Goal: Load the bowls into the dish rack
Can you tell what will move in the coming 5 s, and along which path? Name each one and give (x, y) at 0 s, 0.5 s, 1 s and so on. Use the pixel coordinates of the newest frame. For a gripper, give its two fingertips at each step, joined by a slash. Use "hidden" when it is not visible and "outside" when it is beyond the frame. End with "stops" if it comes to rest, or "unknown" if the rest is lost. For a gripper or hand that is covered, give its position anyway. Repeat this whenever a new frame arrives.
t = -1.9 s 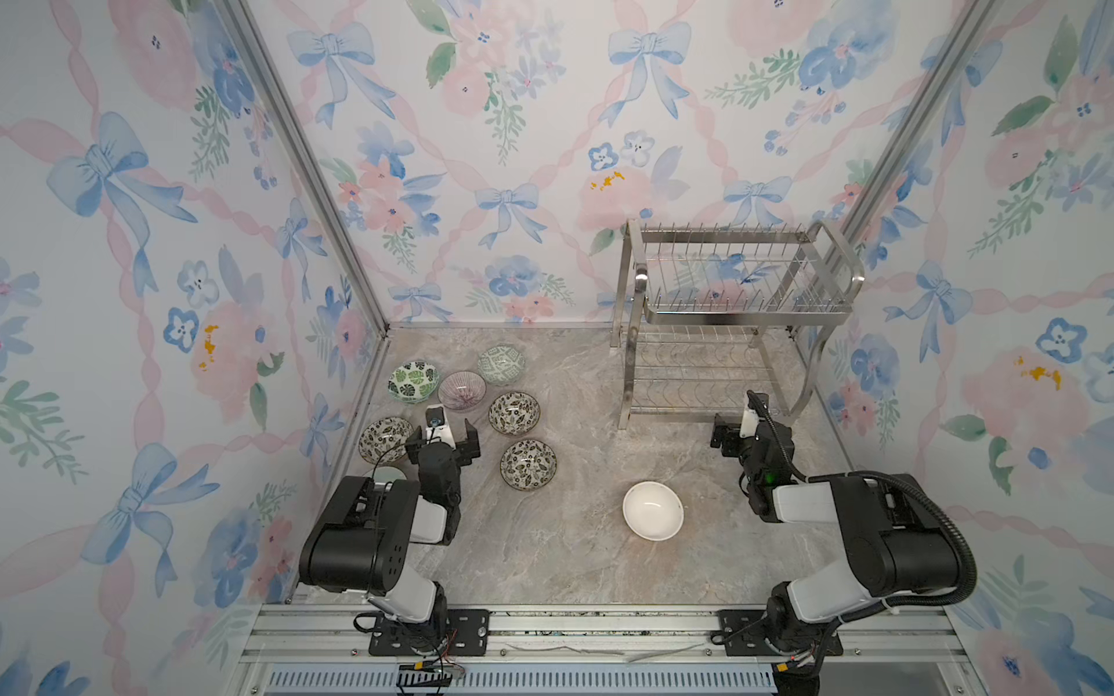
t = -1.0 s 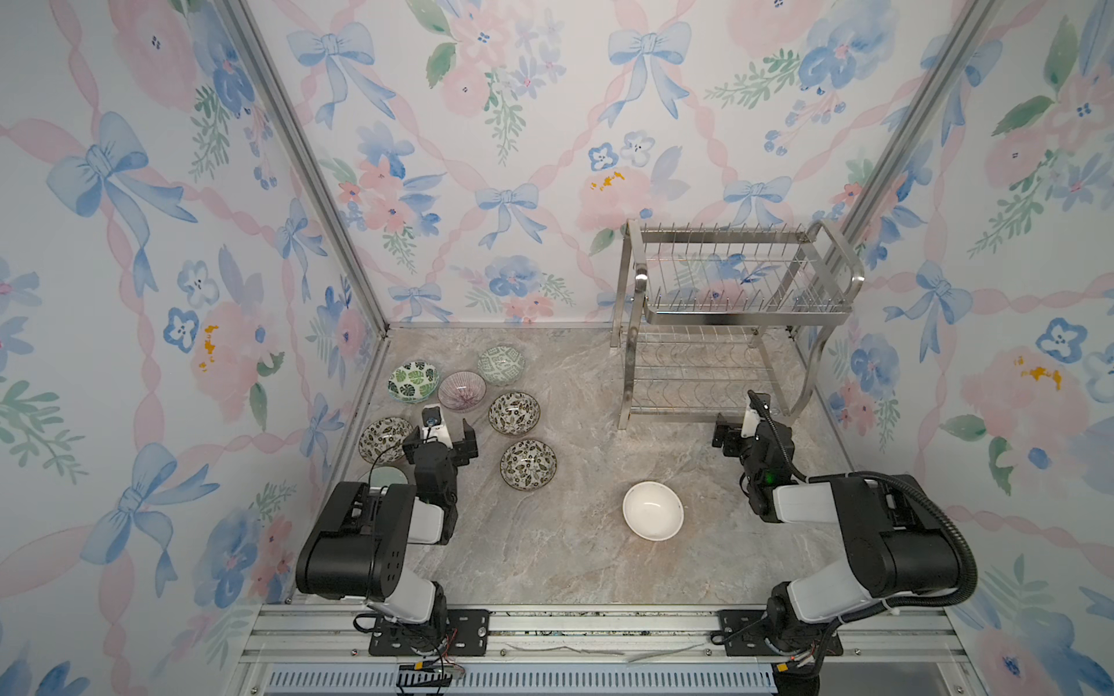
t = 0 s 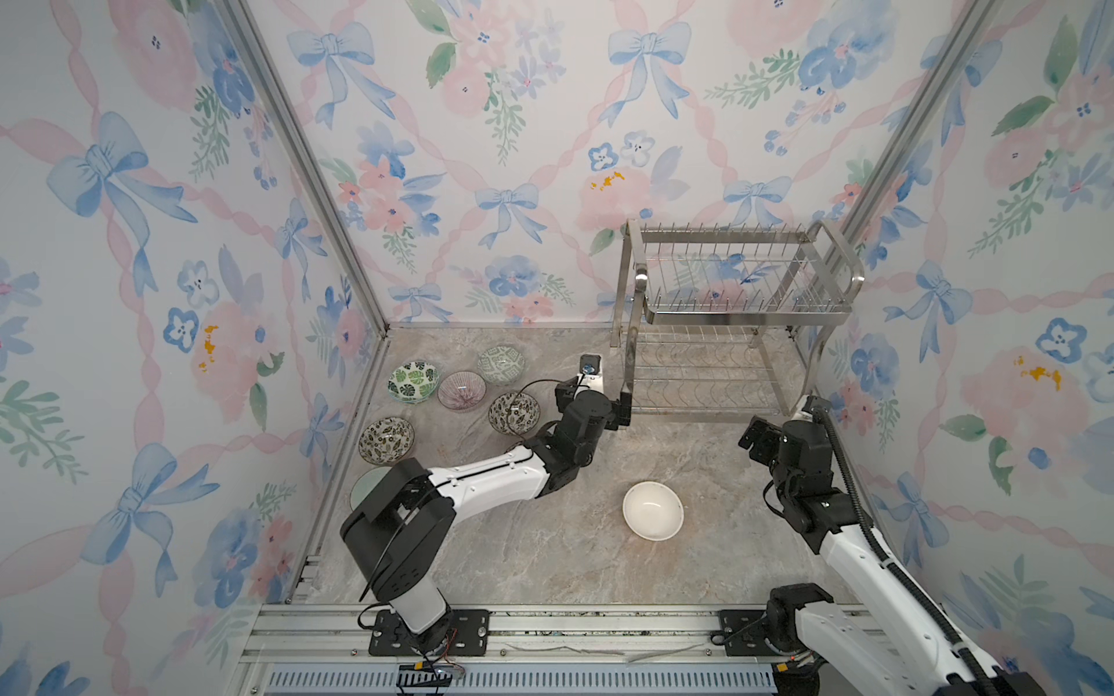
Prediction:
two-tier metal dish rack: (728, 320) (727, 320) (723, 320) (711, 321) stops
orange bowl with white interior: (653, 510) (653, 510) (653, 510) (653, 510) (653, 510) (653, 510) (653, 510) (653, 510) (653, 510) (653, 510) (672, 498)
robot's left gripper: (580, 378)/(626, 384) (614, 376)/(650, 377) (624, 375)/(633, 376) (601, 378)/(611, 378) (599, 375)/(608, 375) (585, 371)/(619, 369) (571, 378)/(616, 383) (550, 424)/(595, 432) (566, 458)/(605, 467) (572, 470)/(609, 479) (582, 452)/(619, 460)
robot's right gripper: (755, 419)/(801, 438) (760, 421)/(804, 443) (766, 425)/(808, 450) (779, 424)/(819, 453) (763, 421)/(802, 446) (738, 408)/(782, 424) (739, 404)/(783, 423) (684, 423)/(728, 427) (658, 483)/(701, 477) (665, 510)/(692, 507) (687, 487)/(699, 487)

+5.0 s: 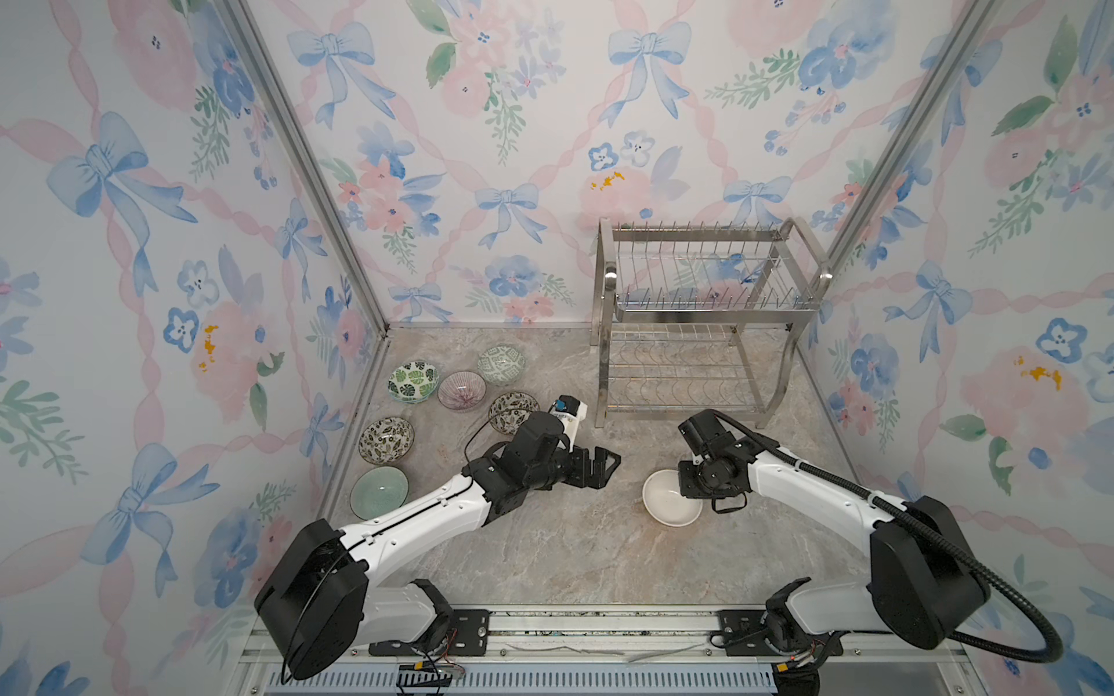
orange bowl with white interior: (672, 498) (686, 480) (691, 463) (691, 461) (691, 461) (691, 461) (690, 462) (685, 450) (678, 428) (669, 407) (652, 387)
robot's left gripper: (582, 452)/(619, 460) (591, 442)/(627, 453) (583, 437)/(621, 450) (566, 425)/(607, 436) (553, 422)/(595, 433) (554, 429)/(595, 438) (556, 430)/(597, 439) (559, 433)/(599, 443) (556, 429)/(597, 439) (559, 400)/(602, 410) (574, 379)/(615, 399)
robot's right gripper: (687, 487)/(699, 487) (700, 473)/(714, 474) (705, 459)/(719, 460) (704, 440)/(725, 440) (668, 449)/(689, 446) (649, 470)/(667, 467) (657, 471)/(667, 469) (661, 468)/(665, 467) (647, 430)/(651, 430) (651, 396)/(654, 397) (641, 377)/(643, 378)

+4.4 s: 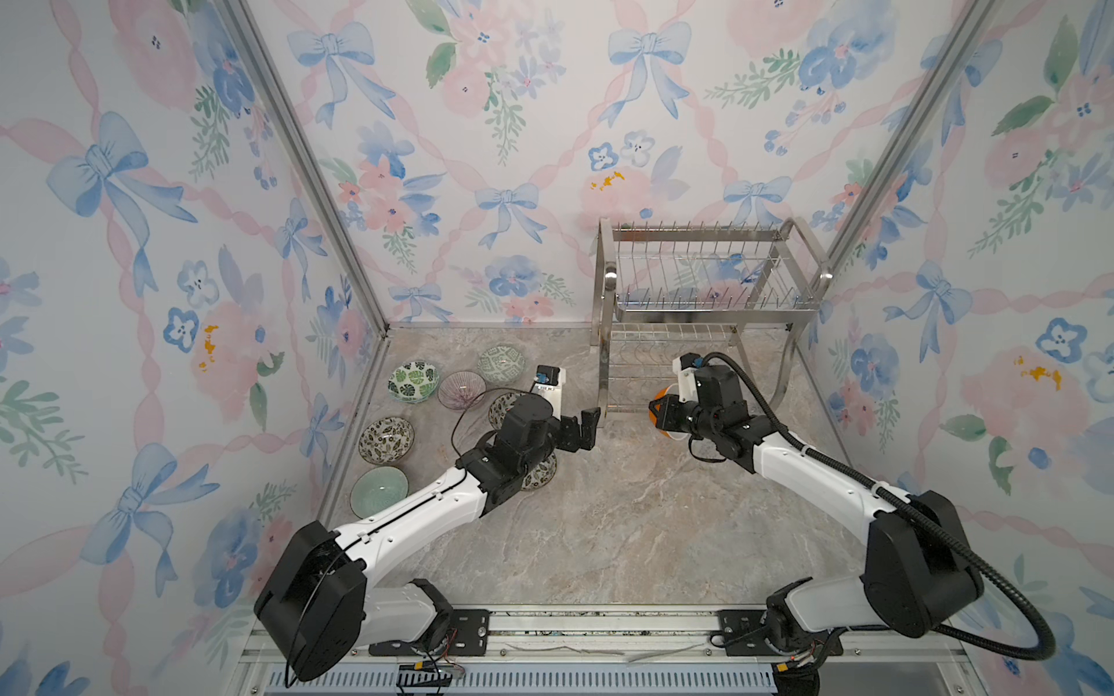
orange bowl with white interior: (672, 411) (656, 391) (640, 371) (626, 353) (622, 342) stops
robot's left gripper: (557, 403)/(600, 411) (570, 382)/(612, 400) (584, 380)/(622, 403) stops
robot's right gripper: (651, 405)/(654, 405) (646, 375)/(648, 376) (633, 367)/(635, 368) (621, 341)/(622, 342) (620, 328)/(620, 329) (614, 328)/(615, 329) (613, 331)/(614, 332) stops

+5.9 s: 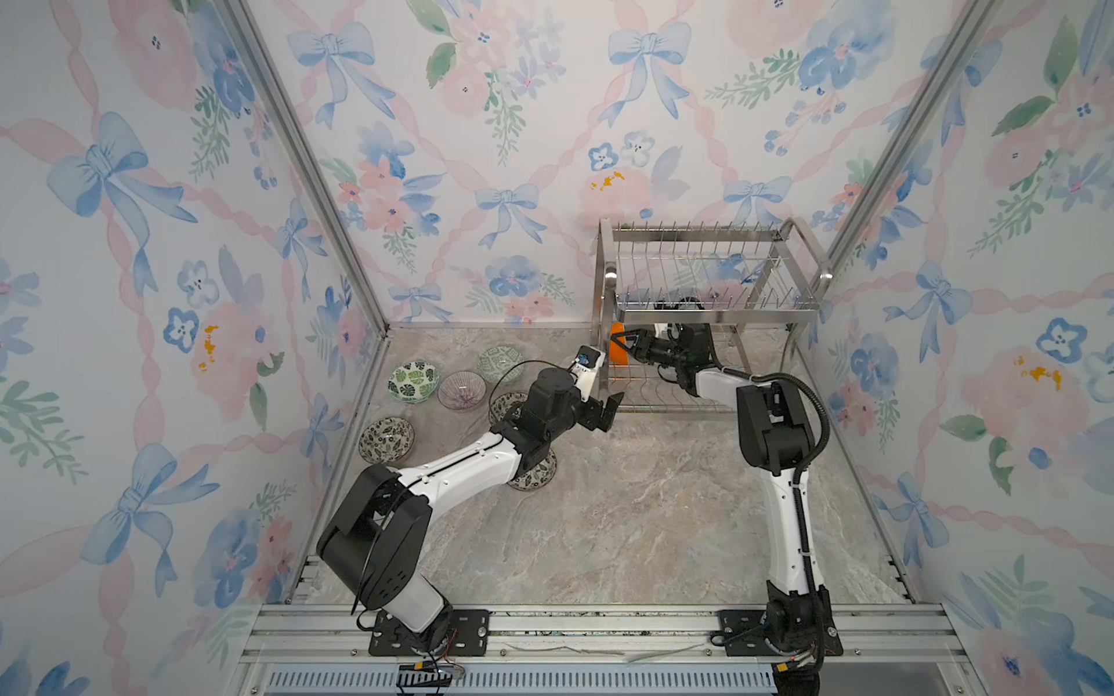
robot's left gripper: (585, 374)/(623, 395) (585, 374)/(623, 395) (585, 373)/(623, 395) (584, 372)/(622, 394) (585, 373)/(623, 394) (584, 371)/(622, 392) (569, 379)/(611, 398) (492, 400)/(538, 403) (472, 460)/(515, 449) (484, 475)/(514, 467) (499, 474)/(506, 473)
robot's right gripper: (613, 336)/(616, 339) (618, 337)/(623, 342) (627, 336)/(635, 343) (639, 342)/(652, 352) (655, 356)/(670, 366) (670, 371)/(692, 377) (691, 391)/(730, 395) (672, 415)/(719, 405) (619, 434)/(662, 410) (598, 445)/(639, 421) (601, 447)/(643, 426)

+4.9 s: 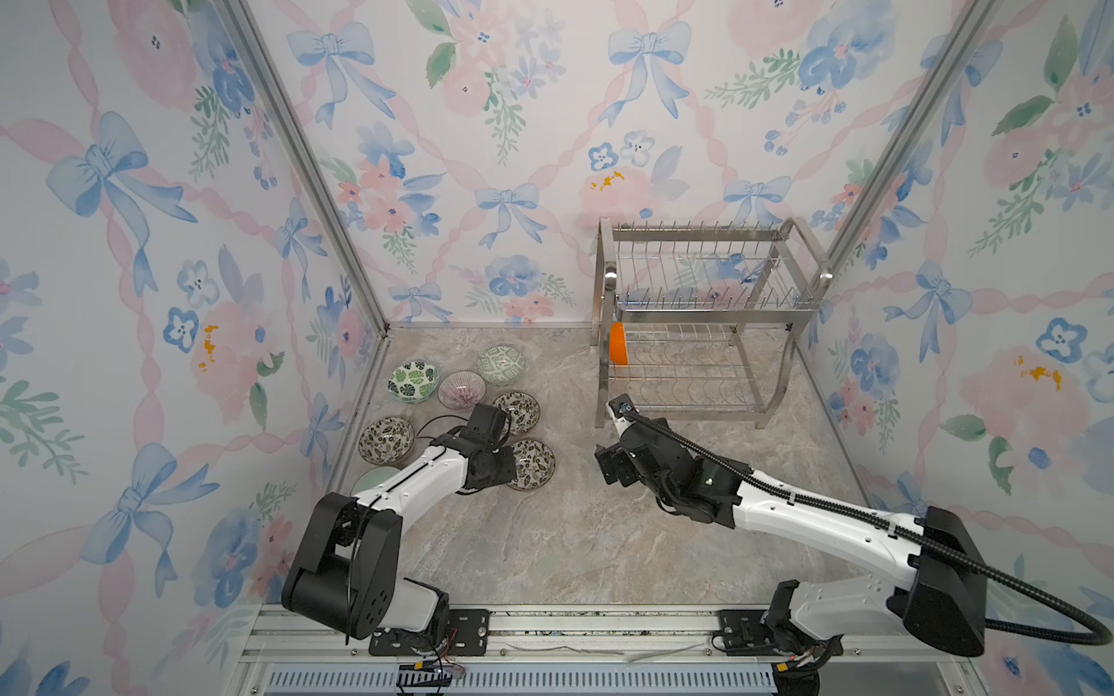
black floral bowl with pink exterior: (527, 463) (544, 463) (583, 461) (640, 462) (646, 459) (646, 459) (645, 459) (644, 459) (644, 459) hidden hidden
robot's left gripper: (496, 475)/(507, 473) (505, 472)/(507, 471) (561, 456)/(564, 456) (618, 460)/(620, 461) (624, 454)/(626, 455) (621, 455)/(628, 457) (610, 443)/(635, 448) (550, 412)/(593, 413) (518, 438)/(557, 433) (527, 461)/(561, 455) (532, 462)/(565, 454)
robot's right gripper: (599, 447)/(641, 425) (612, 441)/(654, 424) (646, 426)/(691, 417) (661, 437)/(705, 429) (661, 450)/(705, 440) (663, 454)/(706, 444) (666, 455)/(709, 445) (652, 459)/(694, 450) (608, 470)/(650, 458) (604, 472)/(633, 464) (611, 473)/(625, 468)

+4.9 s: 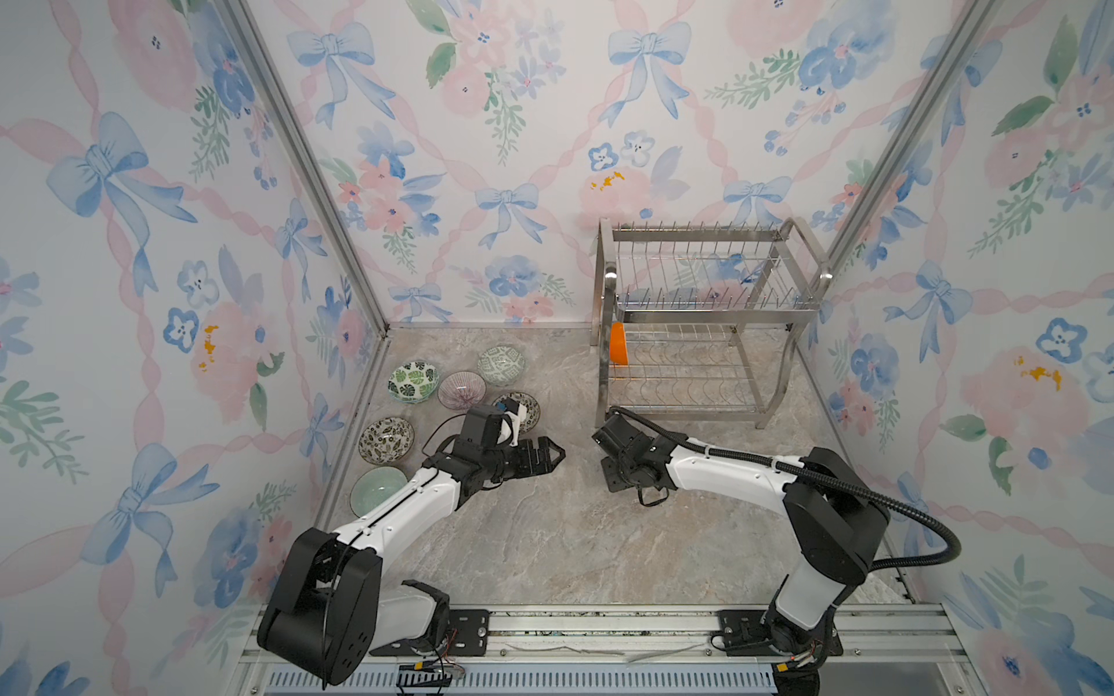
black floral bowl with pink exterior: hidden hidden hidden (679, 409) (673, 388) (667, 369) (653, 353) (651, 345) (642, 341) stops
robot's left gripper: (532, 462)/(564, 455) (536, 462)/(568, 453) (548, 459)/(582, 454) (568, 425)/(606, 427) (575, 410)/(617, 421) (584, 380)/(627, 398) (593, 378)/(633, 400) stops
robot's right gripper: (610, 473)/(627, 468) (618, 469)/(623, 468) (624, 455)/(627, 454) (659, 408)/(661, 408) (671, 378)/(673, 379) (661, 358)/(663, 358) (654, 342)/(655, 343) (656, 332)/(656, 333) (647, 327)/(647, 328) (639, 323)/(639, 324) (633, 328)/(634, 329)

